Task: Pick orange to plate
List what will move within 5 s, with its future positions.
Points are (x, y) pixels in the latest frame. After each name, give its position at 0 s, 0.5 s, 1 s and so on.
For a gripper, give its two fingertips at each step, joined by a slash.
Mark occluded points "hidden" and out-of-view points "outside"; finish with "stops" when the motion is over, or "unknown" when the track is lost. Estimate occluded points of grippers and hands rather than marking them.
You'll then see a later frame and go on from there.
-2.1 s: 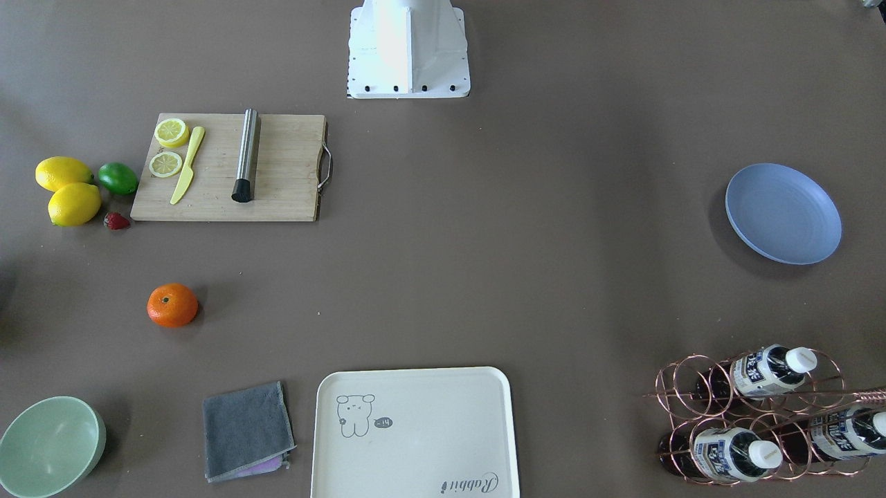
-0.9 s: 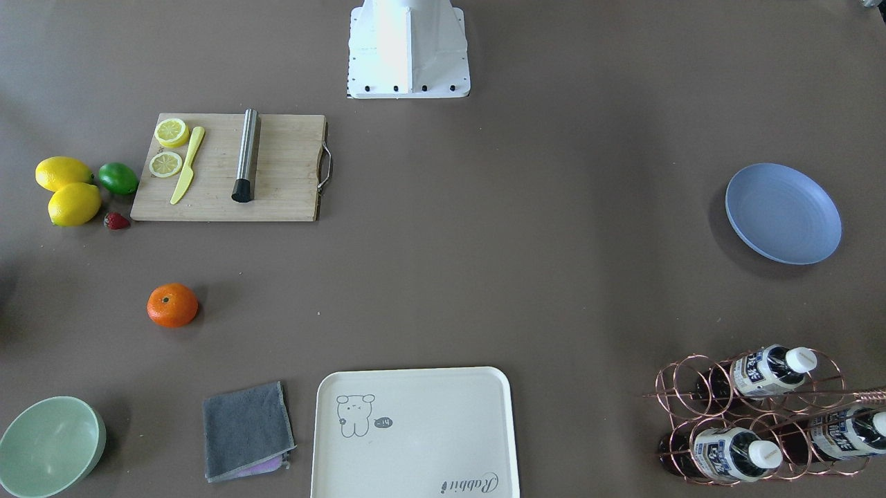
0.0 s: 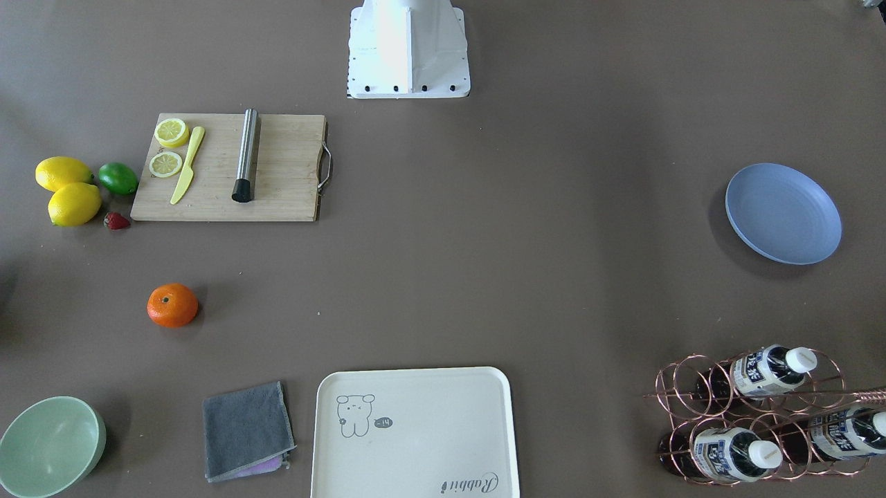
blue plate: (784, 213) (784, 213) (784, 213) (784, 213) (784, 213) (784, 213) (778, 213) (757, 213) (736, 213) (666, 218) (530, 231)
robot's left gripper: outside outside outside outside/(883, 201) (878, 224)/(836, 209) (862, 224)/(827, 211) (842, 222)/(824, 215) (829, 224)/(827, 223) (804, 223)/(802, 223) (712, 218)/(711, 218) (545, 231)/(543, 230)

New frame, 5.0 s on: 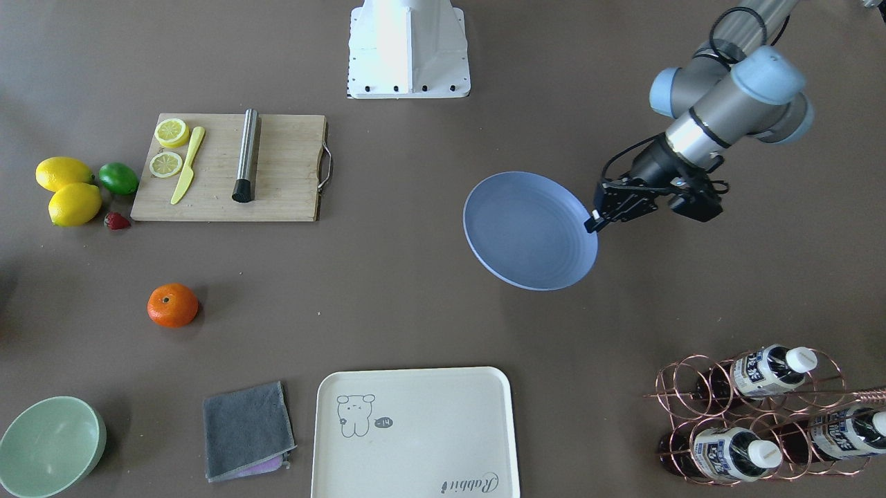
blue plate: (530, 231) (469, 245) (407, 259) stops
orange: (172, 304) (172, 304) (172, 304) (172, 304) (172, 304) (172, 304) (172, 304) (182, 300) (193, 297) (220, 289) (346, 262)
robot's left gripper: (545, 231)/(543, 230) (474, 242)/(473, 242) (482, 238)/(462, 235) (597, 224)/(557, 215) (796, 224)/(750, 209) outside/(861, 189) outside/(867, 182) stops
robot's right gripper: outside outside outside outside (149, 274)/(88, 274) (199, 291)/(141, 290) (197, 314)/(143, 316) (199, 311)/(147, 313) (203, 314)/(155, 314) (246, 295)/(203, 291) (371, 263)/(330, 253)

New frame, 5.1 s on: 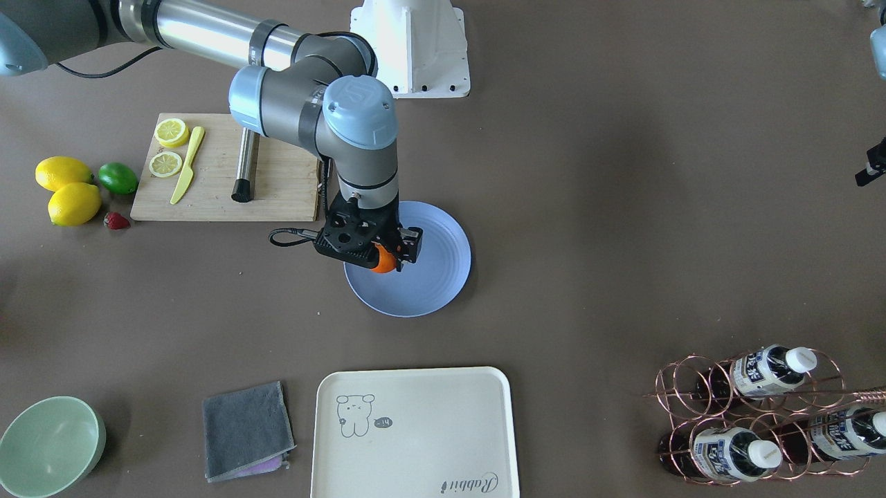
orange: (382, 255) (401, 258) (408, 251) stops
robot's left gripper: outside/(864, 181) outside/(863, 182) outside/(863, 183) outside/(863, 184) outside/(866, 186) outside/(871, 184) outside/(874, 183) outside/(874, 182) outside/(880, 182) stops
robot's right gripper: (395, 266)/(356, 254) (425, 268)/(388, 256) (428, 261)/(391, 251) (416, 278)/(368, 266) (303, 281)/(244, 272) (77, 248)/(8, 250) outside outside stops

